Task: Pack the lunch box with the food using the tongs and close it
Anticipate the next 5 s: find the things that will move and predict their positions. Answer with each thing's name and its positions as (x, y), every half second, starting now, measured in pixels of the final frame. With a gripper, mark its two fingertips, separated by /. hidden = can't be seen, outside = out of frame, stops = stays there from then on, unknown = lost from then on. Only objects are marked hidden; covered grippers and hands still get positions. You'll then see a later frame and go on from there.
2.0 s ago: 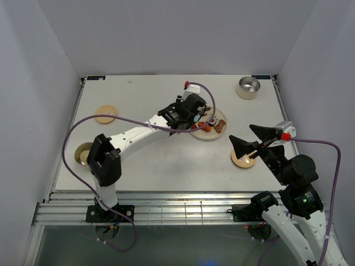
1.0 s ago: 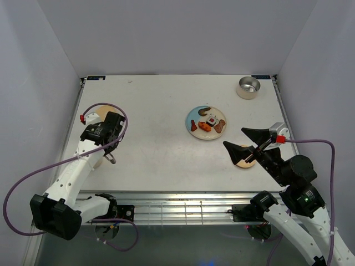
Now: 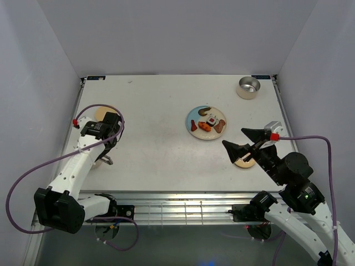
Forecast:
metal tongs: (98, 153) (99, 157) (98, 156) (98, 148) (101, 128) (140, 130) (161, 132) (176, 134) (186, 134) (189, 135) (190, 136)
robot's left gripper: (91, 158)/(97, 153) (96, 160)/(102, 155) (95, 162)/(104, 155) (94, 155)/(104, 147) (97, 135)/(108, 127) (132, 132)/(142, 128) (158, 135)/(168, 136) (175, 135)/(186, 137) (179, 135)/(189, 137) (182, 137)/(192, 139) (182, 137)/(192, 140)
robot's right gripper: (223, 139)/(241, 128) (223, 139)/(241, 128) (223, 139)/(241, 128) (223, 138)/(241, 128) (220, 139)/(238, 128) (212, 137)/(230, 127) (208, 137)/(226, 129) (219, 137)/(237, 128) (219, 141)/(236, 130) stops

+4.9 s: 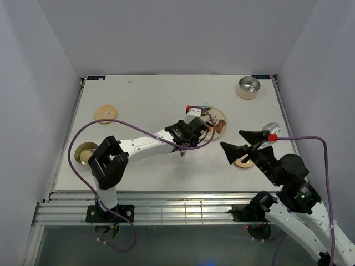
robot's left gripper: (182, 137)/(192, 139) (182, 139)/(192, 141) (186, 136)/(195, 138) (184, 139)/(193, 141) (186, 137)/(195, 139) (187, 138)/(195, 140) (188, 139)/(193, 140) (189, 138)/(195, 139) (188, 139)/(196, 141) (189, 140)/(197, 141) (188, 142)/(196, 144)
robot's right gripper: (221, 141)/(238, 131) (221, 141)/(239, 131) (222, 141)/(240, 131) (224, 141)/(242, 131) (225, 141)/(243, 131) (226, 141)/(244, 131) (227, 140)/(245, 130) (228, 140)/(246, 130) (231, 140)/(249, 130) stops

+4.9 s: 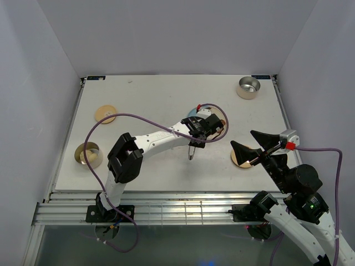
metal tongs: (194, 140) (196, 137) (195, 140) (195, 141) (195, 142) (196, 141) (197, 140) (197, 139) (196, 138) (192, 136) (165, 131)
robot's left gripper: (189, 141)/(197, 143) (190, 140)/(198, 142) (190, 142)/(197, 143) (191, 141)/(198, 143) (190, 143)/(198, 145) (190, 143)/(198, 144) (192, 143)/(198, 144) (192, 141)/(197, 142) (192, 139)/(196, 140) (192, 137)/(196, 138) (178, 129)/(182, 130)

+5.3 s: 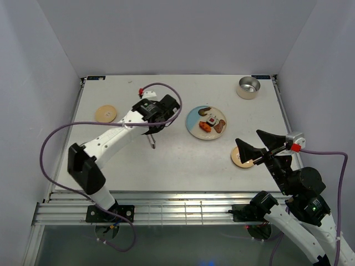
metal tongs: (149, 127) (118, 145) (100, 156) (98, 157) (97, 158) (98, 150) (111, 129) (150, 127) (181, 125) (193, 119) (191, 116)
robot's left gripper: (142, 130)/(147, 129) (100, 148)/(105, 146) (96, 157)/(100, 154) (95, 161)/(99, 158) (94, 163)/(100, 159) (92, 159)/(99, 155) (109, 128)/(115, 125) (151, 132)/(157, 132) (176, 122)/(183, 124) (188, 119)/(197, 122) (184, 114)/(193, 118)
robot's right gripper: (237, 137)/(256, 129) (235, 137)/(254, 129) (234, 137)/(254, 129) (234, 137)/(254, 129) (236, 135)/(256, 129) (236, 135)/(256, 128) (223, 137)/(242, 128) (219, 139)/(238, 130) (225, 140)/(244, 133) (224, 143)/(242, 134) (224, 144)/(241, 134)

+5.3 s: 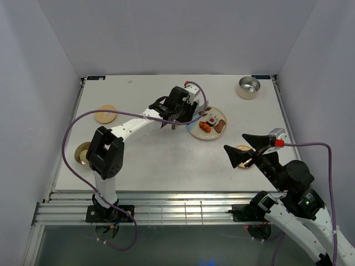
metal tongs: (189, 115) (192, 120) (194, 120) (205, 121) (210, 127) (211, 130) (211, 132) (211, 133) (213, 134) stops
robot's left gripper: (183, 115)/(191, 119) (184, 120)/(192, 124) (185, 120)/(193, 124) (200, 121)/(208, 126) (206, 126)/(214, 132) (206, 126)/(214, 132) (206, 129)/(213, 135) stops
robot's right gripper: (224, 144)/(242, 134) (225, 144)/(242, 134) (225, 145)/(242, 134) (225, 145)/(242, 135) (234, 146)/(251, 135) (242, 149)/(259, 137) (241, 149)/(258, 137) (240, 149)/(257, 137) (241, 149)/(258, 138) (244, 150)/(261, 138) (246, 151)/(264, 139)

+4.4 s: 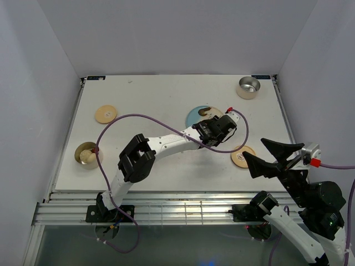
robot's right gripper: (244, 150)/(261, 138) (246, 151)/(264, 139) (249, 151)/(266, 139) (249, 151)/(267, 139) (250, 151)/(268, 139) (252, 151)/(270, 139) (253, 151)/(271, 139) (254, 151)/(273, 140) (255, 152)/(273, 140) (257, 152)/(275, 140) (258, 152)/(276, 140)

